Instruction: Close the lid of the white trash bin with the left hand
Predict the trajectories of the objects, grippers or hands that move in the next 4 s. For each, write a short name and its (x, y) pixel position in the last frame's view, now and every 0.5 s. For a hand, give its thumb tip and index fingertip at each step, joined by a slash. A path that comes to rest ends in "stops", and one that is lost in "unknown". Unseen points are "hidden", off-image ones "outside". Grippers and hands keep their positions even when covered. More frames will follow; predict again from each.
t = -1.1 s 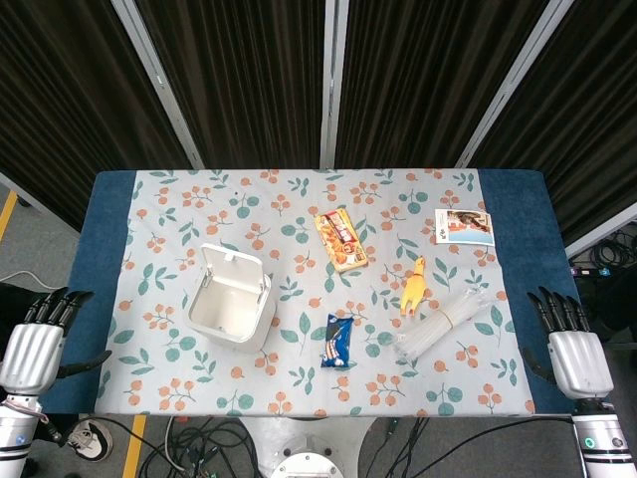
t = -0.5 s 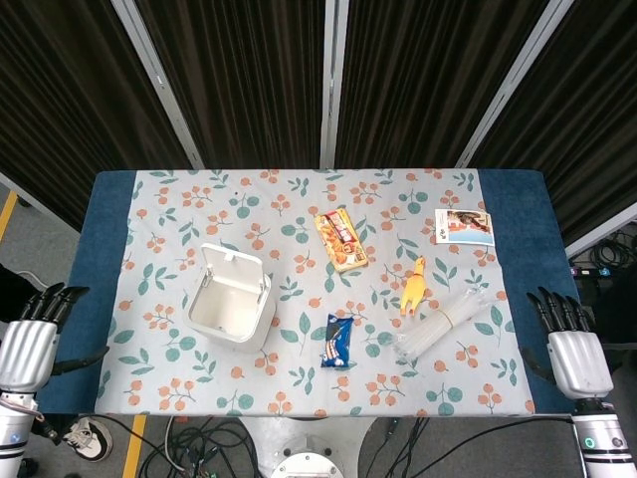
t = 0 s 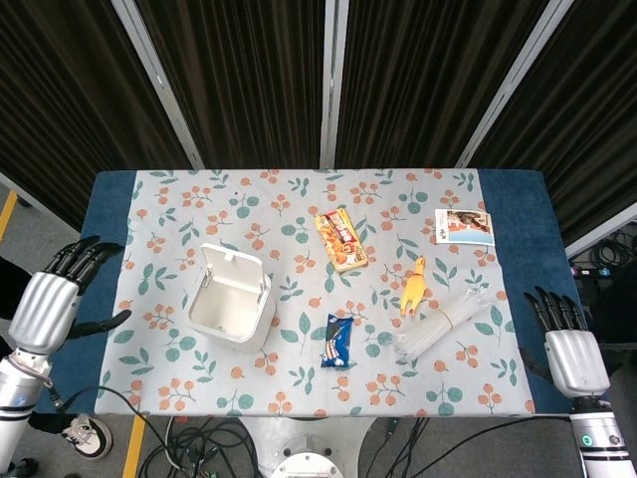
white trash bin lid: (233, 267) (233, 267) (233, 267) (232, 271) (229, 278) (226, 294) (227, 299) stops
left robot hand: (129, 312)/(122, 247) (188, 307)/(202, 244) (218, 304)/(240, 244) (220, 315)/(243, 256) (213, 332)/(234, 272) (207, 352)/(227, 292) (207, 362)/(227, 303) (212, 366)/(232, 308) (185, 346)/(195, 284)

